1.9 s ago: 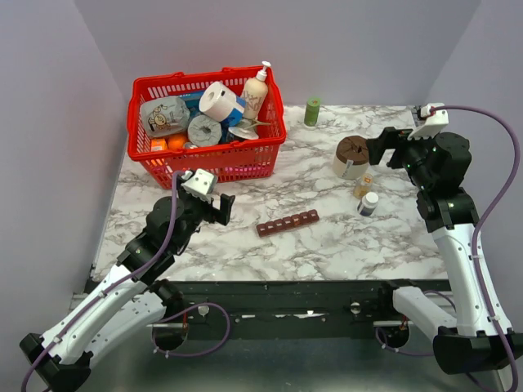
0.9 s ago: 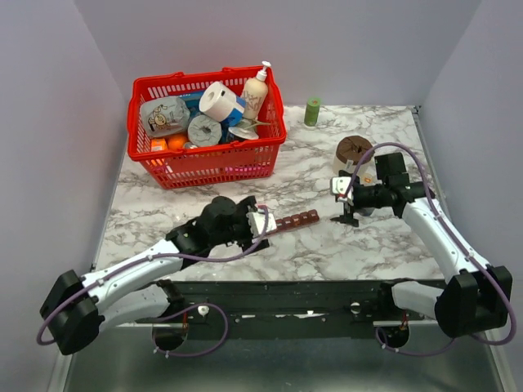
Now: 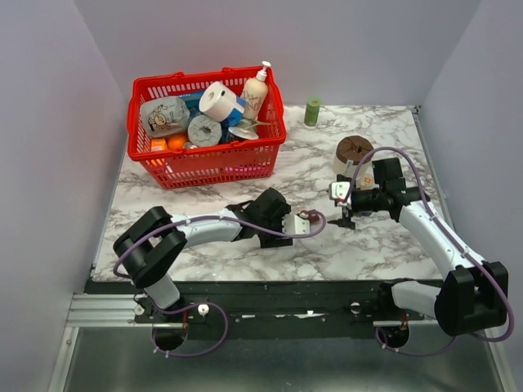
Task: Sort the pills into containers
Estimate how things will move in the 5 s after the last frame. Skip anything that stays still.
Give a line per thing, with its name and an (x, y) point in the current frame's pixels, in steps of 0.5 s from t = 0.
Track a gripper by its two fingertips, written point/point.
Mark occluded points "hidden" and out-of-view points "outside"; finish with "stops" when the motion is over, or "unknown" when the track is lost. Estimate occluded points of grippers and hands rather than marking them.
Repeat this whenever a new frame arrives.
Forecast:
dark red pill organizer: (287, 223) (290, 224) (291, 224) (291, 226) (288, 230) (287, 233) (285, 233) (285, 233) (288, 231) stops
robot's left gripper: (278, 221)/(278, 241) (279, 219)/(280, 238) (280, 218)/(281, 237) (281, 226)/(281, 230) (277, 227)/(277, 235) (275, 231)/(275, 239) (273, 231)/(275, 239) (274, 233)/(276, 242) (275, 229)/(277, 238) stops
robot's right gripper: (328, 221)/(327, 192) (330, 220)/(331, 191) (330, 220)/(331, 191) (330, 220)/(331, 191) (329, 232)/(326, 205) (319, 238)/(315, 213) (313, 237)/(310, 214) (317, 230)/(314, 204) (317, 233)/(311, 207) (314, 230)/(309, 211) (313, 228)/(310, 213)

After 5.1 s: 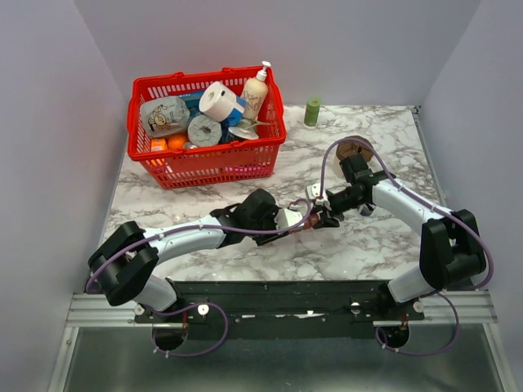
robot's left gripper: (275, 229)/(278, 238) (275, 229)/(277, 238) (274, 229)/(276, 238) (274, 230)/(275, 239) (273, 232)/(275, 240) (275, 231)/(276, 240) (274, 231)/(276, 240) (273, 234)/(275, 243) (275, 233)/(276, 242) (275, 229)/(277, 237) (272, 216)/(280, 238)
robot's right gripper: (313, 227)/(310, 214) (312, 226)/(309, 214) (312, 227)/(309, 217) (307, 219)/(305, 207) (313, 229)/(308, 207) (313, 231)/(309, 209) (311, 226)/(309, 209) (309, 218)/(309, 203) (309, 214)/(310, 200) (320, 185)/(326, 167) (326, 177)/(336, 160)

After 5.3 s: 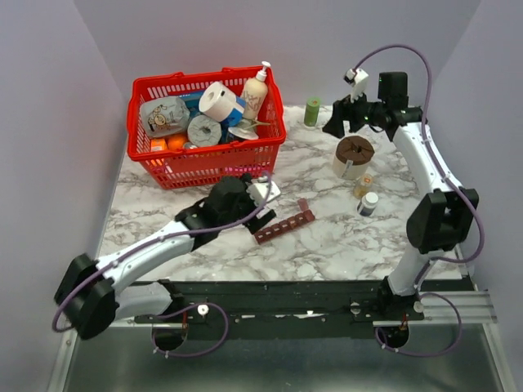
robot's left gripper: (256, 194)/(270, 217) (230, 192)/(249, 213) (225, 189)/(246, 209) (225, 188)/(246, 207) (224, 187)/(246, 206) stops
robot's right gripper: (323, 129)/(339, 118) (316, 103)/(338, 101) (300, 104)/(321, 104) (301, 96)/(320, 100) (304, 99)/(320, 105) (311, 99)/(324, 105) (308, 104)/(328, 102) (300, 106)/(321, 98) (300, 107)/(319, 101) (305, 108)/(320, 103) (307, 109)/(318, 105)

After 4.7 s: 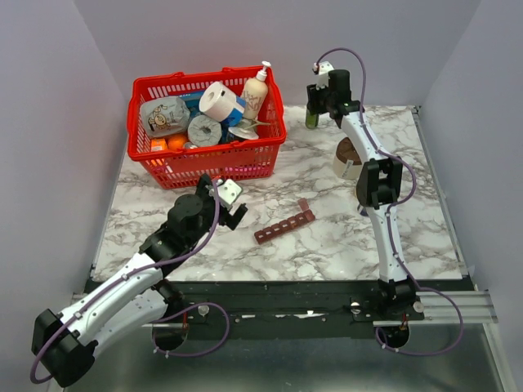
green pill bottle: (312, 114) (312, 125) (311, 161) (306, 175) (301, 181) (295, 186) (289, 204) (285, 213) (284, 215) stops
robot's left gripper: (222, 183)/(245, 202) (226, 186)/(248, 206) (244, 190)/(263, 211) (274, 180)/(290, 199) (290, 180)/(305, 201) (293, 185)/(303, 197) (291, 202)/(296, 217) (288, 213)/(293, 228) (287, 211)/(292, 226) (286, 223)/(288, 239) (280, 214)/(286, 229)
robot's right gripper: (307, 107)/(318, 103) (308, 116)/(319, 112) (310, 150)/(320, 146) (304, 170)/(312, 164) (299, 178)/(306, 172) (300, 181)/(306, 175) (304, 204)/(305, 181) (292, 218)/(293, 197) (291, 210)/(292, 201) (297, 229)/(288, 208) (285, 217)/(289, 195)

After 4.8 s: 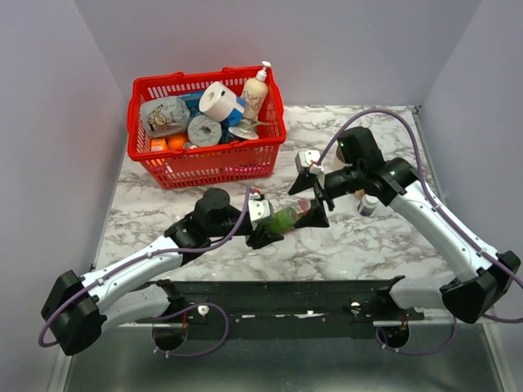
green pill bottle: (281, 221) (280, 210) (279, 207) (282, 222) (279, 220) (275, 210) (275, 206) (275, 216) stops
robot's left gripper: (282, 221)/(285, 237) (279, 211)/(287, 225) (278, 207)/(287, 221) (277, 217)/(282, 233) (277, 221)/(281, 238) (274, 205)/(281, 221) (275, 205)/(283, 221) (282, 214)/(287, 231) (281, 217)/(286, 234) stops
robot's right gripper: (294, 225)/(289, 195) (279, 209)/(288, 195) (281, 204)/(286, 197) (290, 221)/(282, 207) (293, 220)/(289, 189) (278, 214)/(287, 202) (280, 209)/(284, 201) (281, 224)/(273, 208) (289, 230)/(275, 198) (280, 232)/(280, 205) (272, 219)/(278, 195)

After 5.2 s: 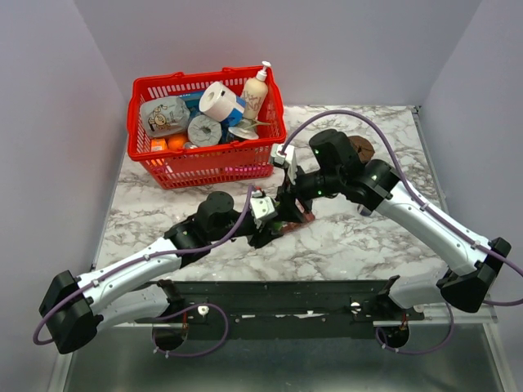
robot's left gripper: (279, 218)/(284, 234) (277, 224)/(280, 241) (277, 231)/(279, 248) (277, 221)/(282, 236) (277, 217)/(282, 232) (278, 213)/(283, 229) (279, 219)/(282, 236) (275, 219)/(279, 236) (274, 216)/(279, 232) (273, 215)/(278, 231) (273, 219)/(276, 236)
robot's right gripper: (272, 217)/(276, 200) (279, 228)/(275, 210) (289, 240)/(274, 210) (282, 223)/(287, 198) (272, 217)/(282, 199) (278, 216)/(275, 200) (288, 230)/(269, 201) (281, 229)/(283, 202) (271, 217)/(278, 199) (271, 217)/(272, 202) (281, 227)/(268, 211)

